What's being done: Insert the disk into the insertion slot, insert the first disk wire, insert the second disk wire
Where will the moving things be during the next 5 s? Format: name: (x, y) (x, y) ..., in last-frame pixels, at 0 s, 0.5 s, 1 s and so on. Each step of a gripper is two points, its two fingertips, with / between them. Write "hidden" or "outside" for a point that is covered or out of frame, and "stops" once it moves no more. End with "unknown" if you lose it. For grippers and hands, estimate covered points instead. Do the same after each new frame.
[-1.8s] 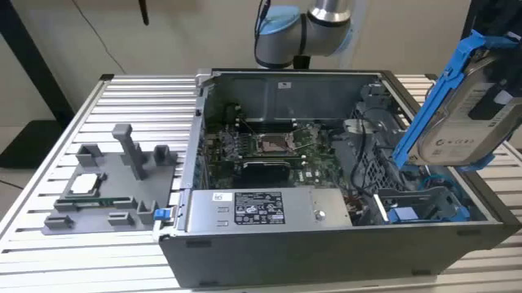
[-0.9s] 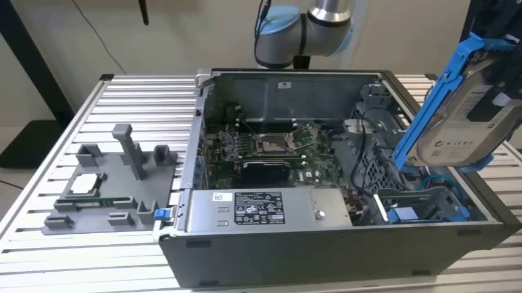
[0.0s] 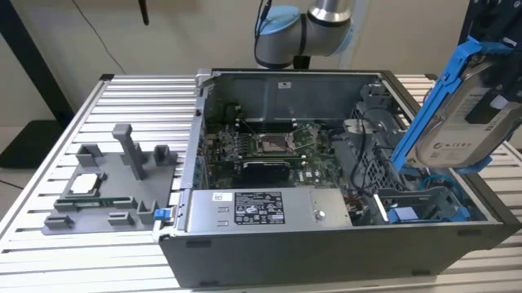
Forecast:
hard disk in blue caddy: (475, 108) (473, 111) (469, 116) (464, 125) (459, 131) (456, 137) (453, 142) (451, 146) (449, 150) (447, 154) (446, 157)
gripper: (467, 115)/(467, 115) (465, 117)/(465, 117) (461, 123)/(461, 123) (456, 130)/(456, 130) (452, 136)/(452, 136) (449, 141)/(449, 141) (446, 145)/(446, 145) (444, 149)/(444, 149) (443, 153)/(443, 153) (442, 157)/(442, 157) (442, 160)/(442, 160)

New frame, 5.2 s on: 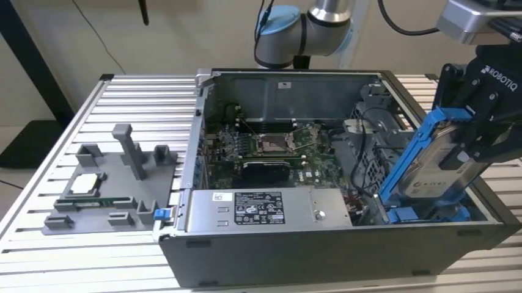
hard disk in blue caddy: (445, 158) (444, 160) (442, 163) (441, 166) (439, 169) (437, 173) (433, 178) (420, 197) (405, 218) stops
gripper: (441, 161)/(441, 161) (440, 163)/(440, 163) (439, 164)/(439, 164) (436, 166)/(436, 166) (433, 169)/(433, 169) (431, 174)/(431, 174) (429, 177)/(429, 177) (418, 147)/(452, 198) (420, 143)/(456, 193) (423, 136)/(460, 187) (419, 133)/(455, 183)

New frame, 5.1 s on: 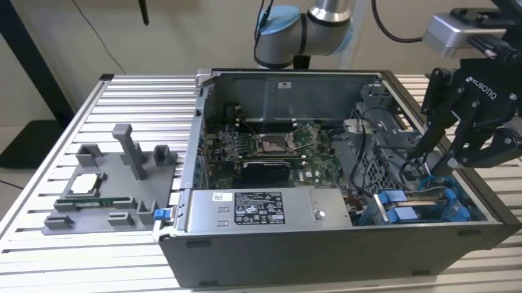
gripper: (419, 133)/(454, 183) (416, 131)/(451, 180) (415, 130)/(449, 179) (409, 125)/(442, 172) (408, 125)/(440, 170) (407, 127)/(439, 172) (405, 129)/(436, 174) (405, 129)/(436, 175) (405, 129)/(435, 175) (405, 129)/(435, 175) (409, 141)/(427, 167)

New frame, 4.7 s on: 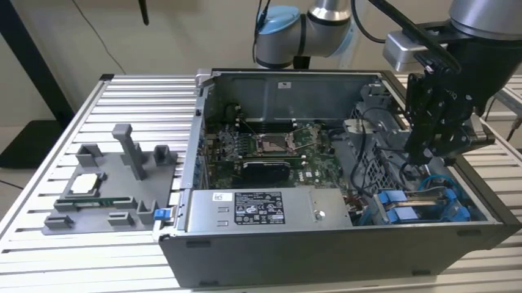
black disk cable: (389, 150) (389, 150) (389, 150) (389, 150) (390, 149) (392, 149) (393, 149) (394, 148) (398, 148) (402, 147) (406, 146)
gripper: (405, 129)/(435, 175) (415, 157)/(415, 157) (415, 157)/(415, 157) (415, 157)/(415, 157) (415, 157)/(415, 157) (416, 157)/(416, 157) (420, 159)/(420, 159) (425, 162)/(425, 162) (430, 165)/(430, 165) (435, 168)/(435, 168) (439, 171)/(439, 171)

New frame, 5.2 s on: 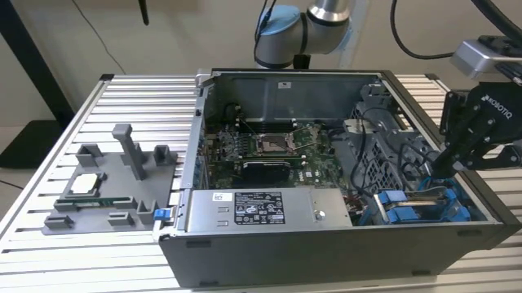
gripper: (441, 172)/(441, 172) (444, 175)/(444, 175) (444, 175)/(444, 175) (445, 175)/(445, 175) (445, 176)/(445, 176) (444, 177)/(444, 177) (442, 179)/(442, 179) (440, 180)/(440, 180) (440, 183)/(440, 183) (438, 186)/(438, 186) (436, 187)/(436, 187)

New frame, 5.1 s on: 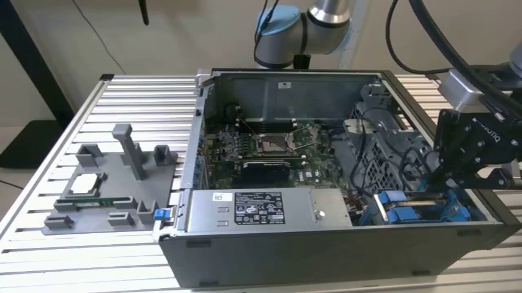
gripper: (436, 187)/(436, 187) (438, 187)/(438, 187) (436, 187)/(436, 187) (434, 188)/(434, 188) (433, 189)/(433, 189) (433, 189)/(433, 189) (433, 188)/(433, 188) (433, 188)/(433, 188) (433, 189)/(433, 189) (432, 191)/(432, 191) (427, 182)/(439, 203)

